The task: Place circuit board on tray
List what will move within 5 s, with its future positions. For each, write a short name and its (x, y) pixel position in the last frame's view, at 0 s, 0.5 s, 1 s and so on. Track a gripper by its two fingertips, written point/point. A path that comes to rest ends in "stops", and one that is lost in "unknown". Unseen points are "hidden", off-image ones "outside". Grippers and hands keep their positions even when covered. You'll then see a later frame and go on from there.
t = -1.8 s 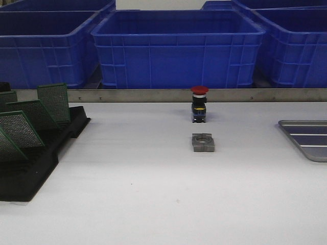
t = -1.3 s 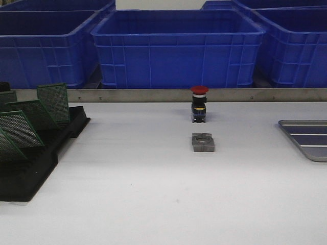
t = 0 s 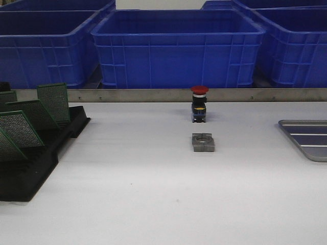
green perforated circuit board: (2, 143) (2, 143) (2, 143) (2, 143) (2, 134) (4, 87) (72, 39) (139, 36) (148, 50) (149, 53) (149, 56)
left gripper: outside outside outside outside outside outside outside (129, 32)/(127, 31) (140, 48)/(138, 46) (141, 51)/(139, 49) (142, 55)/(140, 52)

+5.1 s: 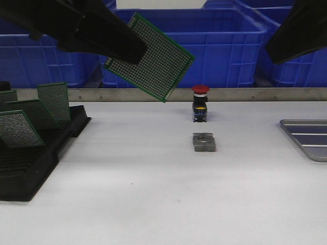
green perforated circuit board: (149, 57) (149, 57) (149, 57) (147, 59) (149, 58) (202, 54) hidden hidden (324, 122) (321, 127) (319, 132)
left gripper: (143, 56)/(140, 53) (143, 56)/(140, 53) (143, 56)/(140, 53) (141, 57)/(138, 54) (146, 59)/(141, 55) (155, 62)/(148, 55) (155, 63)/(148, 57) (155, 63)/(148, 57) (155, 62)/(149, 56) (155, 58)/(148, 52) (155, 54)/(148, 48)
right gripper: (270, 56)/(278, 52) (220, 92)/(230, 86) (181, 89)/(192, 79) (175, 85)/(183, 76) (174, 82)/(179, 74) (222, 78)/(224, 72) outside outside outside outside outside

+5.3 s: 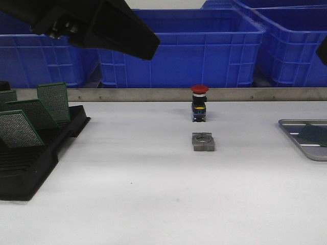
green perforated circuit board: (32, 116) (32, 116) (32, 116) (32, 116) (31, 112) (30, 108) (29, 103) (71, 45) (141, 51) (159, 71) (159, 70)
left gripper: (155, 51)/(148, 45) (68, 62)/(62, 56) (28, 70)/(26, 59) (19, 75)/(22, 55) (20, 83)/(23, 66) (23, 90)/(26, 80) (27, 98)/(28, 94) (63, 40)/(62, 37) (131, 44)/(130, 41) (150, 63)/(149, 60) (150, 63)/(149, 59)
right gripper: (320, 58)/(325, 53) outside outside outside outside outside outside outside (325, 62)/(326, 59) (252, 58)/(249, 43) (183, 72)/(189, 60)

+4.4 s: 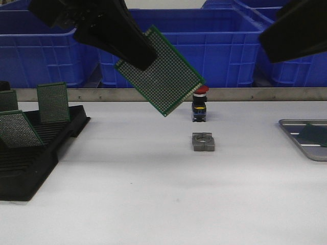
green perforated circuit board: (159, 71) (159, 70) (159, 70) (158, 70) (173, 65) (293, 50) hidden (326, 136) stops
left gripper: (150, 63)/(149, 60) (150, 63)/(149, 59) (150, 63)/(149, 59) (150, 62)/(149, 59) (149, 65)/(157, 48) (142, 51)/(153, 34) (142, 51)/(154, 34) (142, 51)/(154, 34) (138, 52)/(147, 38) (110, 53)/(115, 46) (76, 54)/(81, 47)
right gripper: (268, 55)/(263, 40) (189, 68)/(193, 57) (161, 86)/(170, 72) (164, 85)/(168, 78) (179, 79)/(182, 73) (296, 61)/(298, 56) outside outside outside outside outside

